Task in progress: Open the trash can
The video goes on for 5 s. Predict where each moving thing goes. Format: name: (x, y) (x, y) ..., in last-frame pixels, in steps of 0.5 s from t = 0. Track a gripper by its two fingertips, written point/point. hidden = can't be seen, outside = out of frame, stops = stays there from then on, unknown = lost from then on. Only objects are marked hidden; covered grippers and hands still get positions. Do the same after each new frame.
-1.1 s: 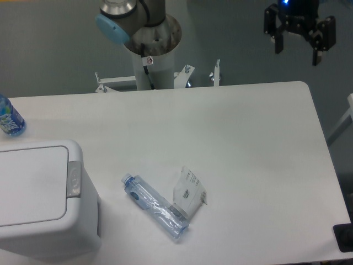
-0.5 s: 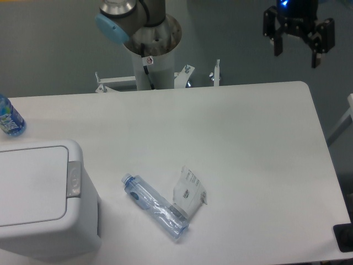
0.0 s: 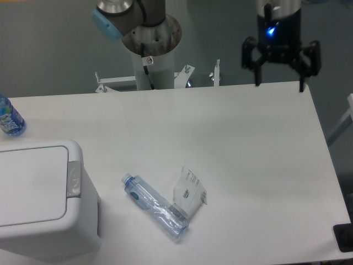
gripper: (301, 90)/(260, 85) (252, 129)/(209, 129) (204, 155)/(161, 153) (164, 181)/(120, 177) (146, 184)/(102, 180) (129, 186)/(85, 180) (123, 188)/(80, 181) (122, 188)/(78, 182) (122, 189)/(79, 183) (135, 187)/(88, 181) (203, 164)/(155, 161)

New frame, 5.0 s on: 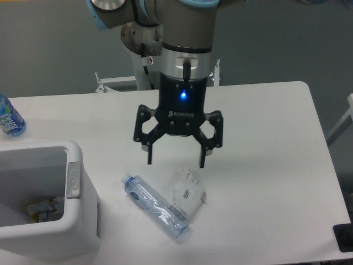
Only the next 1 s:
gripper: (203, 164)/(155, 161) (230, 152)/(188, 147) (275, 134)/(236, 125)

